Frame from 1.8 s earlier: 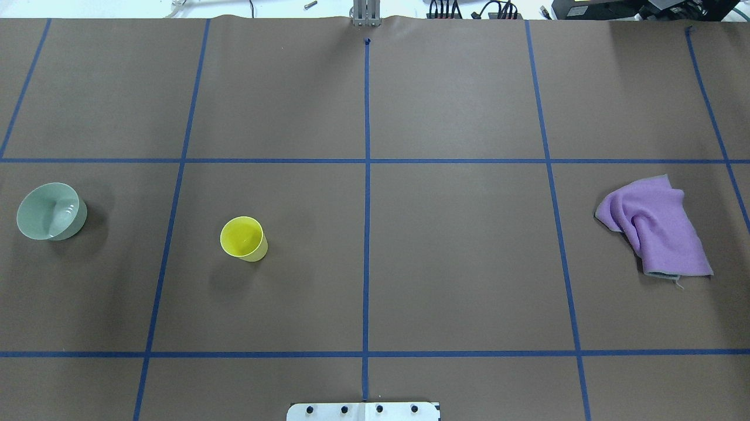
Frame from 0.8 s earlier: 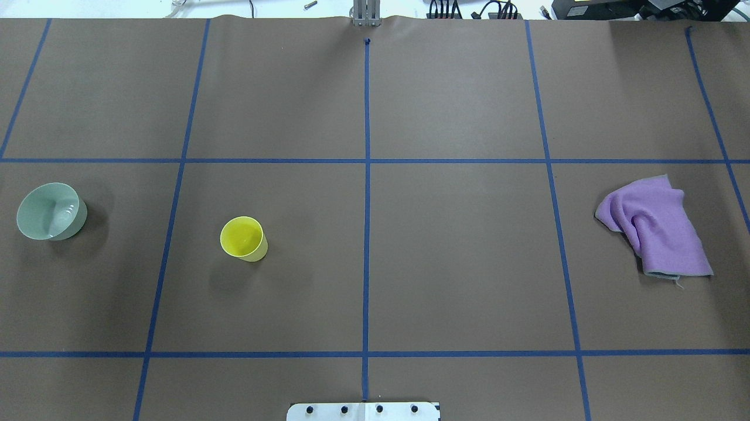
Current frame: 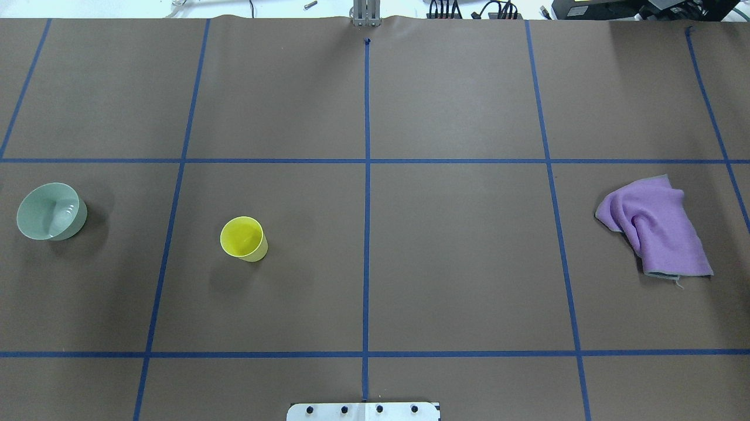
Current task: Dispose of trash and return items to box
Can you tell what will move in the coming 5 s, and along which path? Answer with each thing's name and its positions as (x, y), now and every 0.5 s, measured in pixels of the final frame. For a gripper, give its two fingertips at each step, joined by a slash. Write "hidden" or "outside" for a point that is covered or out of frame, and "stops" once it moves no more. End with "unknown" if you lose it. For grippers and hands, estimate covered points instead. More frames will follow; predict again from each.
yellow plastic cup: (244, 239) (244, 239) (244, 239) (244, 239) (244, 239) (244, 239) (244, 239) (244, 239) (244, 238) (227, 207) (198, 174)
robot's left gripper: outside outside outside outside (20, 164)/(63, 149) (138, 210)/(181, 195) (189, 237)/(231, 224) (207, 240)/(244, 230) (226, 236)/(237, 233) (226, 232)/(227, 232) (175, 179)/(176, 178)
robot's right gripper: outside outside outside outside outside outside outside outside outside outside (684, 210)/(726, 202)

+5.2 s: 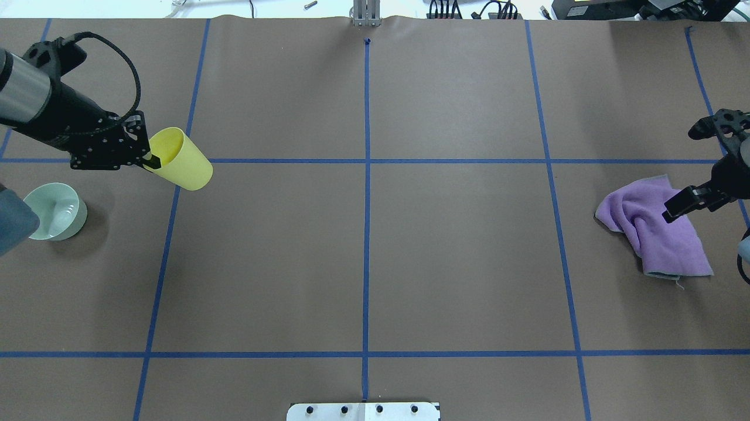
yellow plastic cup: (179, 159) (159, 146) (135, 138) (130, 135) (110, 129) (37, 113) hidden hidden hidden hidden hidden
purple cloth: (657, 226) (657, 226) (657, 226) (657, 226) (648, 220) (632, 202) (681, 174) (722, 153) hidden hidden hidden
robot's left gripper: (158, 166)/(159, 165) (136, 153)/(138, 152) (114, 146)/(115, 145) (108, 143)/(110, 143) (97, 138)/(98, 137) (4, 120)/(5, 119) outside outside outside outside outside
robot's right gripper: (669, 220)/(710, 210) (643, 220)/(680, 208) (632, 224)/(668, 211) (636, 227)/(663, 217) (645, 210)/(646, 210) (660, 183)/(661, 183) (709, 154)/(710, 154) outside outside outside outside

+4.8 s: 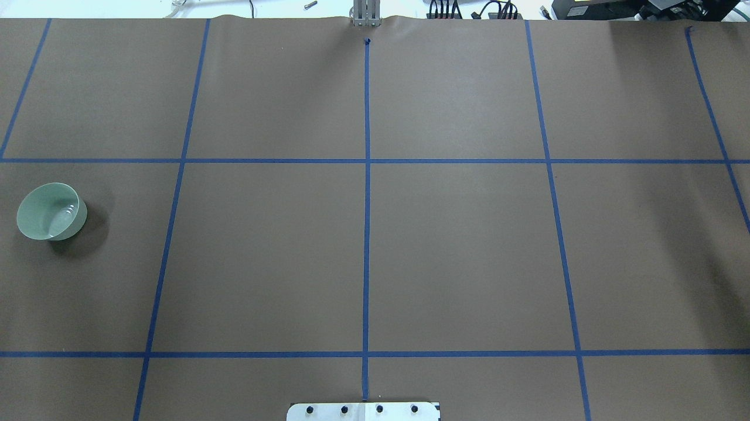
pale green bowl: (52, 212) (52, 212) (52, 212) (52, 212) (52, 212) (52, 212) (52, 212) (52, 212) (56, 211) (53, 212) (1, 186)
robot's left gripper: outside outside outside outside outside outside outside/(8, 190) outside/(40, 210) (31, 220)/(43, 217) (33, 219)/(34, 219) outside

